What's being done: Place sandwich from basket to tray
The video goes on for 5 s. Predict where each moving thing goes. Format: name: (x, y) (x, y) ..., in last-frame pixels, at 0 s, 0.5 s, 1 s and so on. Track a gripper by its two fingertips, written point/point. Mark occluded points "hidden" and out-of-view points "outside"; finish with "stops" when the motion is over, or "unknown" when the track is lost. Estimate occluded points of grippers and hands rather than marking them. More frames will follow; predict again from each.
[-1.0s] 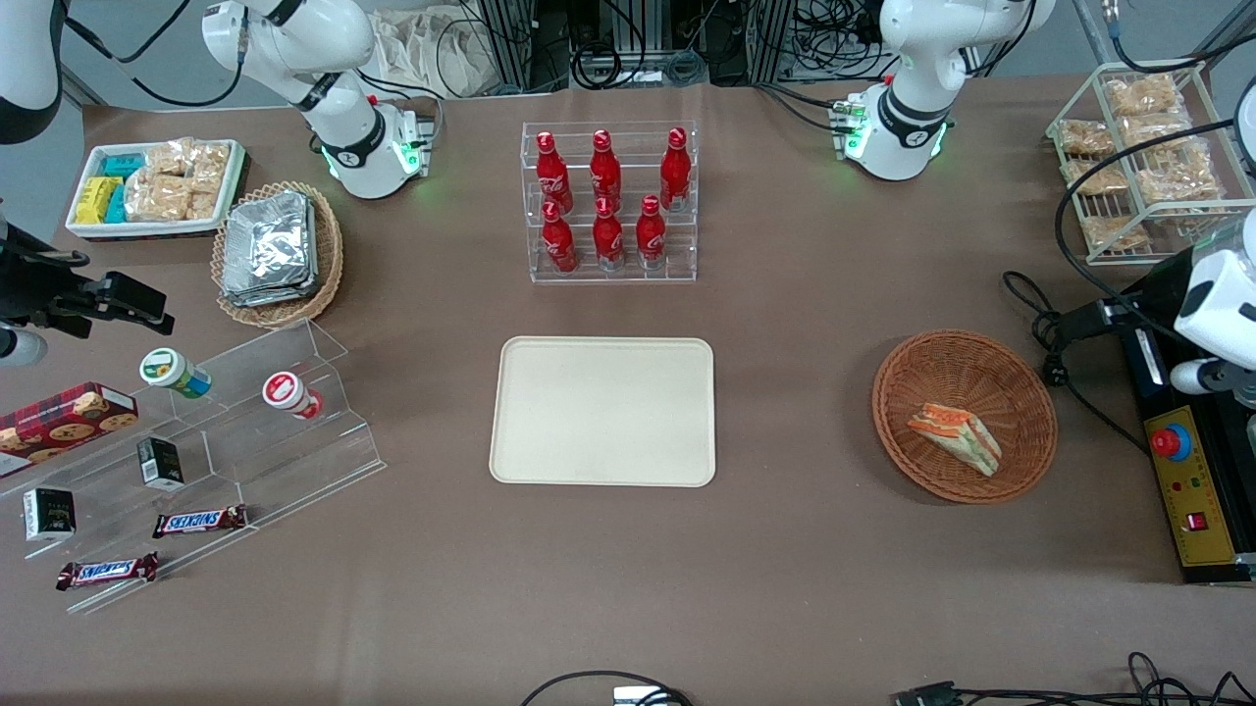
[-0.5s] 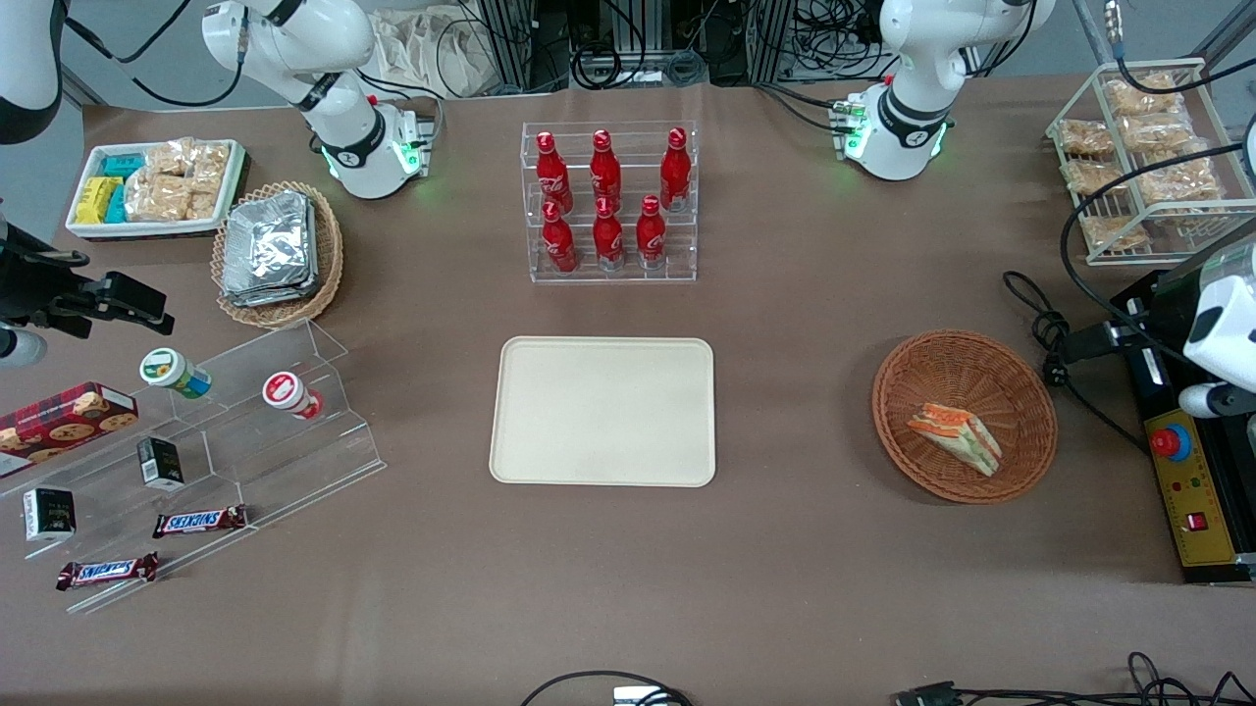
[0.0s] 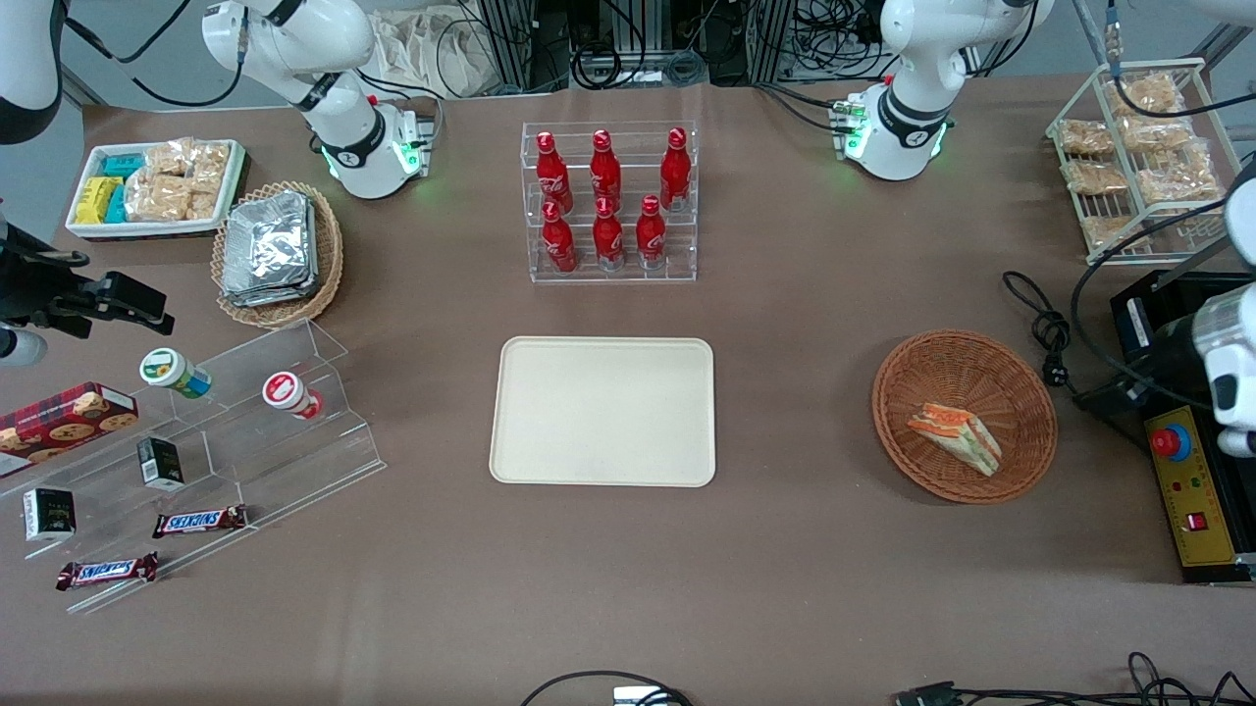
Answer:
wrapped triangular sandwich: (956, 435) (956, 435) (956, 435) (956, 435) (956, 435) (957, 435) (972, 433) (964, 419) (871, 401) (752, 401) (691, 411)
gripper: (1080, 401)/(1131, 360) (1036, 441)/(1059, 388) (966, 456)/(986, 403) (957, 446)/(977, 396) (951, 443)/(971, 396) (952, 433)/(961, 412) (973, 428)/(979, 414) (976, 406)/(986, 398) (871, 379)/(882, 377) (749, 391)/(759, 389) (691, 402)/(700, 401)

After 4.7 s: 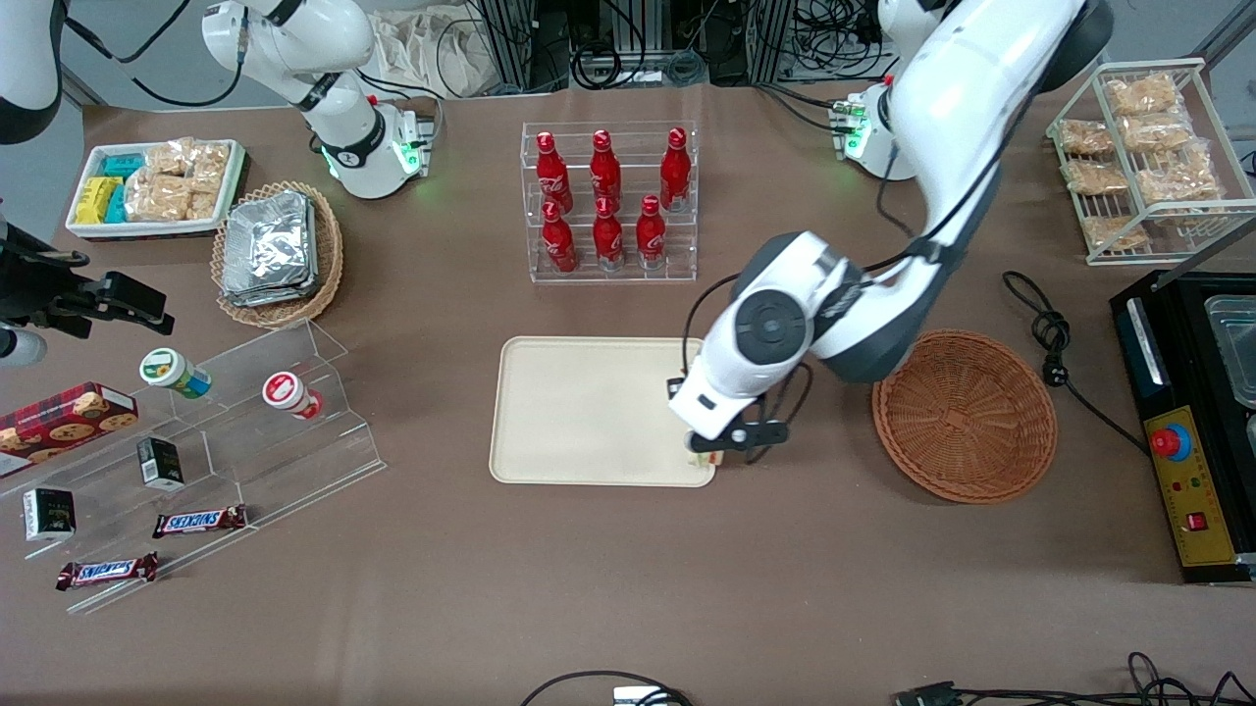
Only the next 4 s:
wrapped triangular sandwich: (701, 412) (683, 410) hidden hidden hidden (675, 410) stops
gripper: (703, 399)/(713, 398) (686, 398)/(695, 398) (676, 390)/(686, 389) (672, 393)/(716, 391) (726, 374)/(786, 371) (791, 341)/(854, 331) (887, 338)/(953, 321) (936, 335)/(1004, 314) (1007, 306)/(1080, 296)

